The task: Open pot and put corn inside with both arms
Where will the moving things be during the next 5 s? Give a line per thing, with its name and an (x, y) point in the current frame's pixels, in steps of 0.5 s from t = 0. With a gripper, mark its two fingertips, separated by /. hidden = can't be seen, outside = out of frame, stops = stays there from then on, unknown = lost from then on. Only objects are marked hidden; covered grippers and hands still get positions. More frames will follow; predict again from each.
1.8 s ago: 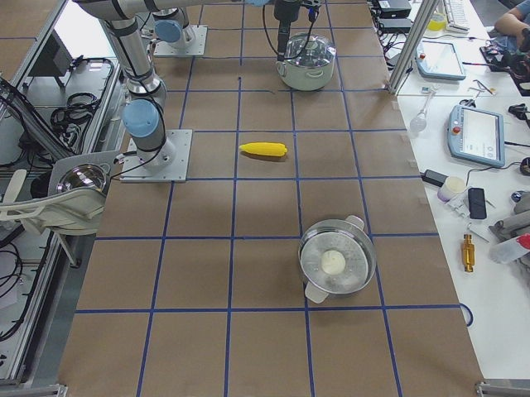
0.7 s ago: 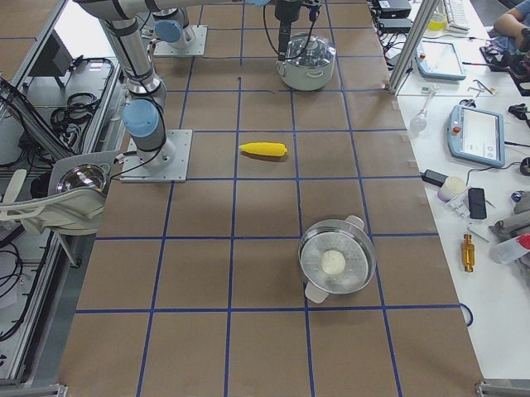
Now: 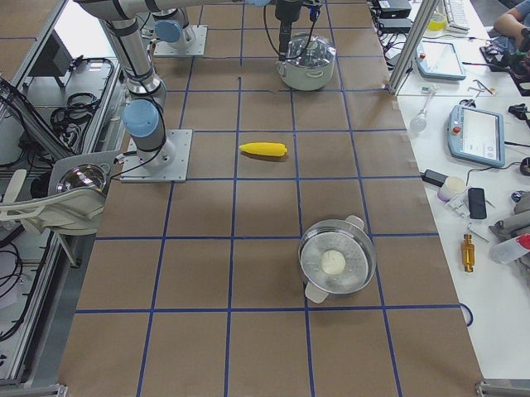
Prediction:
yellow corn cob: (264, 149) (264, 149) (264, 149) (264, 149) (264, 149) (264, 149) (264, 149) (264, 149) (264, 149) (265, 148) (278, 140)
glass pot lid: (308, 49) (308, 49) (308, 49) (308, 49) (308, 49) (308, 49) (308, 49) (309, 48) (310, 46) (311, 43) (308, 28)
left gripper: (282, 61)/(282, 56) (282, 61)/(282, 56) (284, 62)/(284, 57) (286, 62)/(286, 57) (284, 79)/(284, 73) (279, 104)/(280, 98) (274, 129)/(276, 122) (269, 144)/(270, 136) (262, 151)/(264, 143) (257, 156)/(259, 148) (272, 148)/(274, 141)
right gripper: outside outside outside outside outside outside (311, 43)/(311, 37) (312, 42)/(312, 37) (313, 41)/(313, 36) (314, 38)/(314, 34) (311, 24)/(311, 20)

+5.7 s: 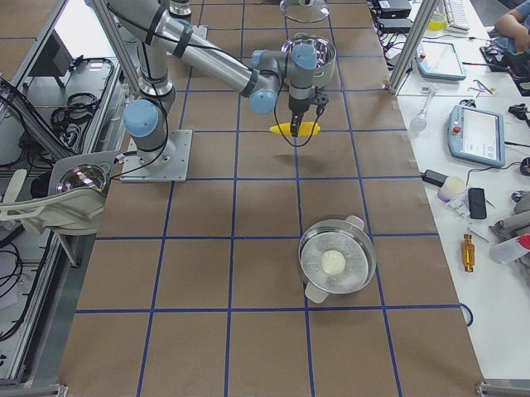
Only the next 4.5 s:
yellow corn cob: (296, 129) (320, 61) (319, 44) (315, 41) (311, 48) (309, 57) (308, 62) stops
glass pot lid: (304, 8) (290, 18) (287, 22) (287, 25) (287, 26) (287, 26) (287, 26) (288, 25) stops
left gripper: (294, 136)/(295, 130) (319, 67)/(319, 61) (320, 51)/(319, 45) (317, 48)/(315, 42) (315, 50)/(313, 44) (315, 50)/(312, 43) (311, 53)/(308, 46) (300, 61)/(298, 54) (289, 69)/(288, 63) (284, 72)/(284, 65)
right gripper: (306, 4)/(306, 1) (290, 13)/(290, 10) (287, 17)/(287, 14) (287, 20)/(287, 16) (287, 21)/(287, 17) (287, 21)/(287, 17) (287, 21)/(287, 17) (289, 20)/(289, 17) (290, 20)/(290, 17) (293, 21)/(293, 18)

